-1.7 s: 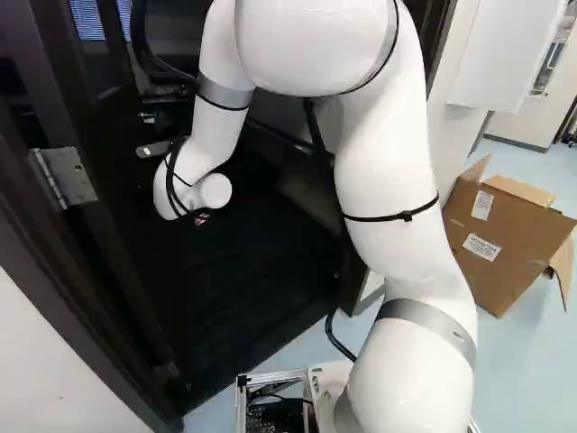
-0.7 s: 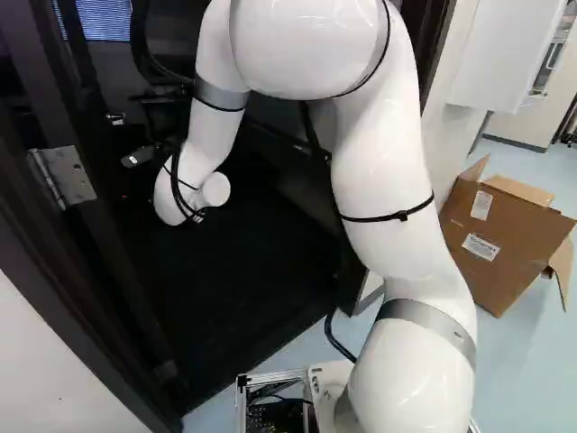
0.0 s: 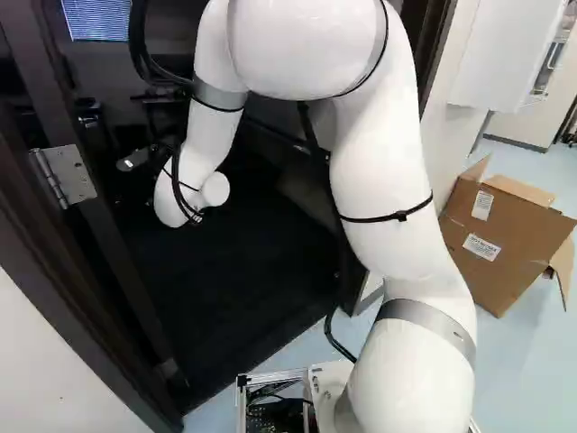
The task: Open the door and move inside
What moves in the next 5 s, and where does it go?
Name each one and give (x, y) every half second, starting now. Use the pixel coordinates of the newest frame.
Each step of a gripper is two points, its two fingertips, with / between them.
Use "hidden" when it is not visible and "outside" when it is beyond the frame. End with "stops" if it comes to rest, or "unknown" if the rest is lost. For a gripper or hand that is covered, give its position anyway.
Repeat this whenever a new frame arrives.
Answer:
robot's right gripper: (118, 202)/(155, 178) (127, 201)/(163, 178) (144, 197)/(180, 177) (165, 192)/(201, 175) (176, 190)/(212, 175) (191, 187)/(226, 174) (220, 184)/(255, 173) (258, 185)/(294, 178) (284, 191)/(322, 187) (297, 195)/(335, 193) (299, 196)/(338, 194)

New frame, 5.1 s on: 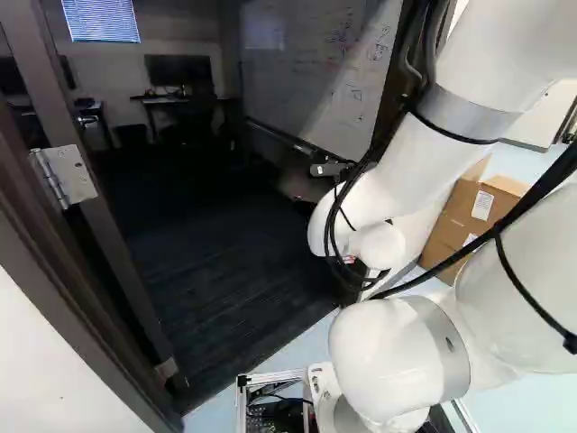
dark brown door with window: (78, 164) (76, 168) (69, 174) (80, 177) (95, 179) (111, 180) (125, 183) (124, 190) (111, 199) (95, 211) (83, 223)

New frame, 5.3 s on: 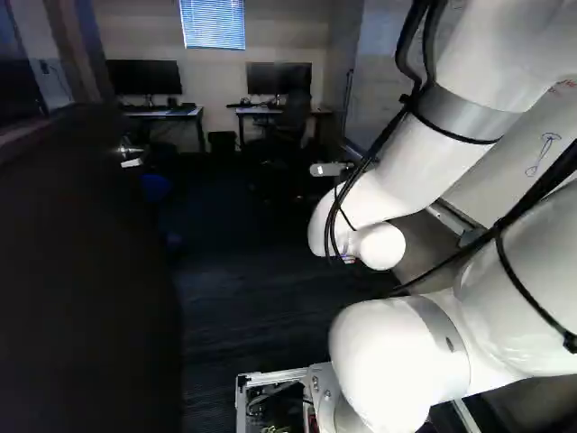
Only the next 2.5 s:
dark brown door with window: (78, 229) (71, 239) (62, 259) (55, 294) (52, 328) (50, 356)

